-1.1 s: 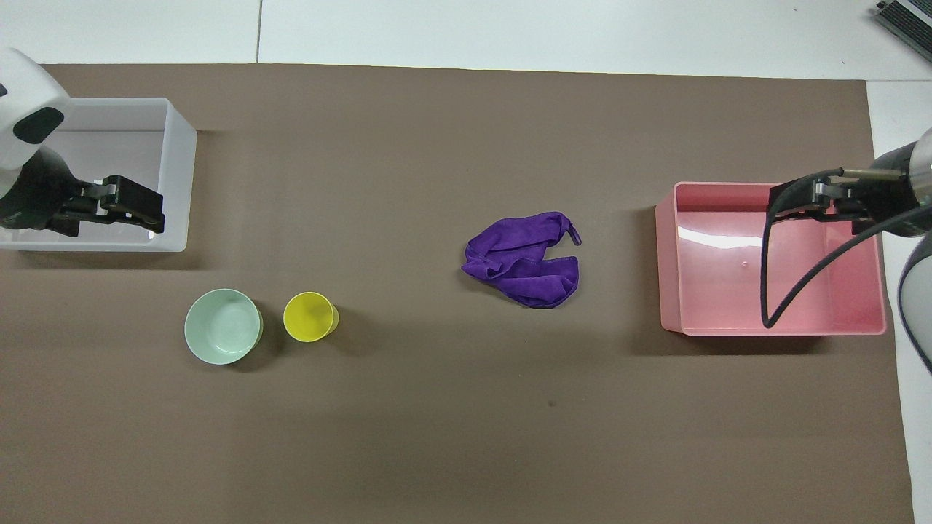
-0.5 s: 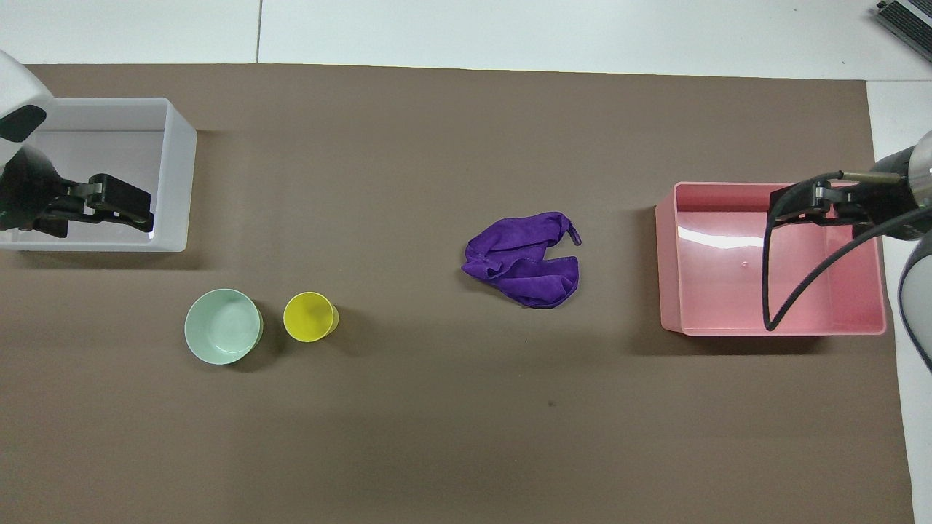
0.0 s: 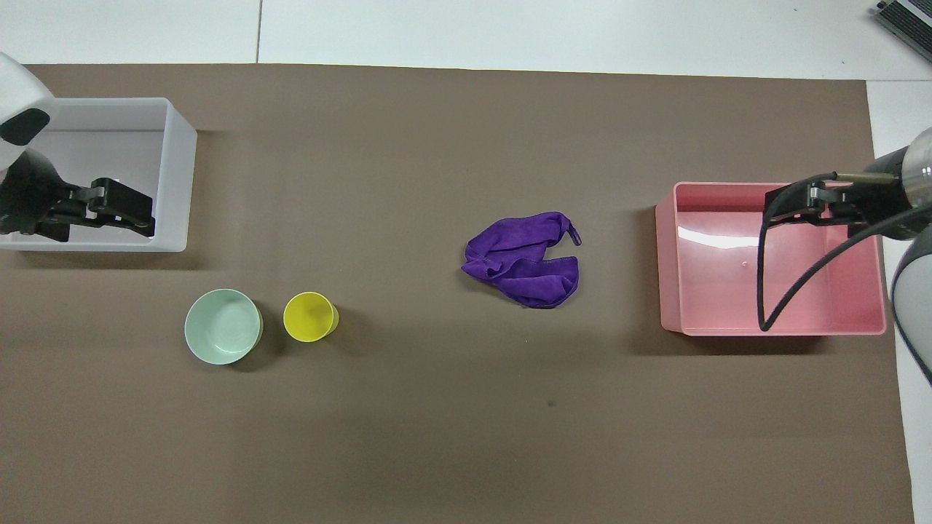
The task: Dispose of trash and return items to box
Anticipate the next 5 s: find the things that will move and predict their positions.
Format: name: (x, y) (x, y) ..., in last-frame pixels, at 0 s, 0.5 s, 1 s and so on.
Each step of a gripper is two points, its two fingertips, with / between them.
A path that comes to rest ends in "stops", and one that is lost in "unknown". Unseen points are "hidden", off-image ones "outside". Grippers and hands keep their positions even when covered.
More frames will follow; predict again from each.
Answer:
mint green bowl: (223, 326) (223, 326) (223, 326) (223, 326) (222, 328) (206, 325) (168, 309) (69, 230) (89, 184) (119, 190) (118, 192)
purple cloth: (523, 259) (523, 259) (523, 259) (523, 259) (522, 259) (519, 254) (511, 244) (507, 234) (528, 231) (606, 230) (690, 232)
robot's left gripper: (145, 225)/(64, 231) (143, 245)/(63, 251) (130, 272)/(64, 287) (198, 307)/(145, 317) (207, 333)/(161, 339) (197, 340)/(192, 341) (158, 322)/(157, 322) (24, 233)/(23, 233) (70, 196)/(69, 196) (94, 189)/(71, 195) (79, 171)/(23, 181)
robot's right gripper: (849, 228)/(768, 219) (780, 223)/(707, 213) (662, 226)/(601, 205) (577, 259)/(536, 220) (537, 280)/(509, 236) (534, 278)/(513, 235) (532, 260)/(515, 217) (526, 250)/(516, 226) (543, 230)/(542, 228) (615, 229)/(613, 226) (716, 227)/(714, 225)

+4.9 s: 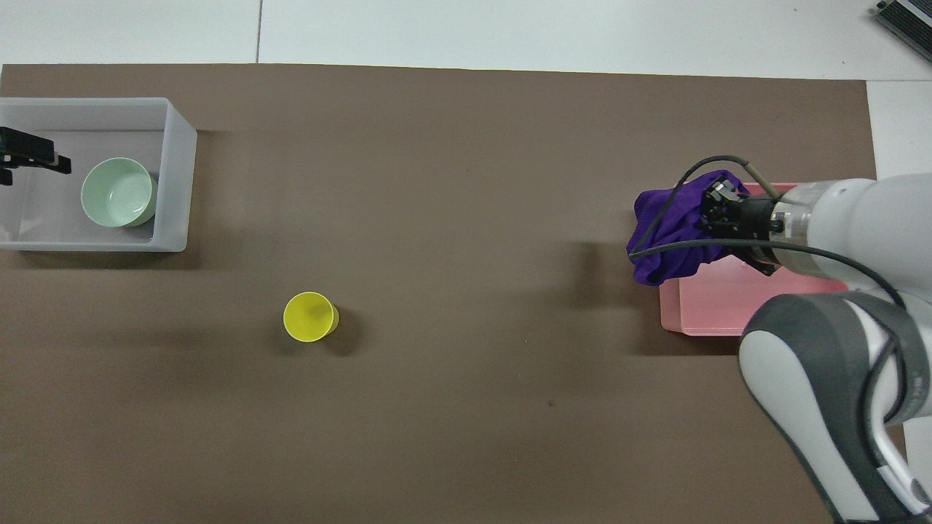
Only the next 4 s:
yellow cup: (310, 316) (310, 316) (310, 316) (300, 304) (205, 249) (82, 183) (108, 182) (115, 191) (115, 191)
purple cloth: (684, 229) (725, 254) (748, 267) (734, 263) stops
robot's left gripper: (61, 164)/(6, 175) (247, 243)/(187, 251) (301, 304)/(248, 309) (290, 315)/(282, 316) (202, 250)/(199, 251) (46, 182)/(43, 183) (94, 192)/(92, 193) (99, 180)/(65, 190) (62, 178)/outside
robot's right gripper: (702, 226)/(700, 223) (766, 254)/(764, 252) (784, 264)/(779, 259) (818, 259)/(769, 225) (841, 245)/(768, 217) (855, 244)/(777, 223) stops

